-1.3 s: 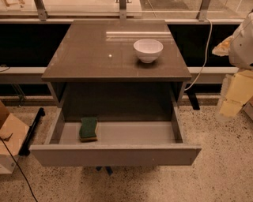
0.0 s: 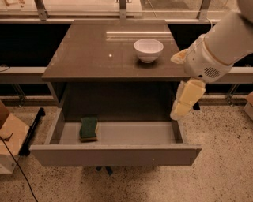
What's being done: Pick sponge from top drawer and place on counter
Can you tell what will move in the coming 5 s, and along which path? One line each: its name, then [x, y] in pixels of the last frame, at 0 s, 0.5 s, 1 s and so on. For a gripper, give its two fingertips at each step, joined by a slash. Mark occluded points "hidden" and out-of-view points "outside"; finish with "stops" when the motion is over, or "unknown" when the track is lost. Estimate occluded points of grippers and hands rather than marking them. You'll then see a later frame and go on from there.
robot gripper: [174, 118]/[171, 60] [168, 117]/[164, 62] [160, 117]/[157, 65] [149, 120]/[147, 71] [135, 122]/[136, 78] [130, 123]/[132, 82] [122, 127]/[125, 87] [114, 130]/[118, 92] [102, 133]/[106, 97] [95, 137]/[99, 102] [88, 141]/[92, 108]

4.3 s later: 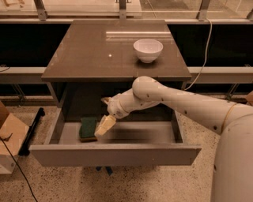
green and yellow sponge: [89, 129] [89, 129] [88, 130] [89, 130] [94, 124] [101, 113] [105, 95] [107, 74] [106, 54] [99, 49] [94, 49]
robot gripper: [97, 135]/[102, 99] [90, 140]/[94, 106] [85, 141]/[89, 112] [84, 140]/[87, 117] [89, 134]/[91, 110] [96, 125]/[97, 99] [100, 108]/[100, 78] [101, 89]/[103, 56] [97, 68]/[103, 37] [91, 61]/[98, 33] [86, 59]/[93, 34]

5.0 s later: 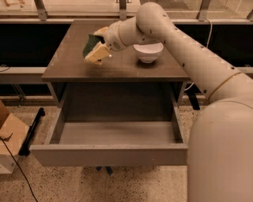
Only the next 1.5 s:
green and yellow sponge: [94, 49] [92, 54] [91, 58] [89, 62]
robot gripper: [86, 59]/[93, 34] [85, 61]/[93, 34] [83, 63]/[93, 34] [82, 64]/[93, 34]

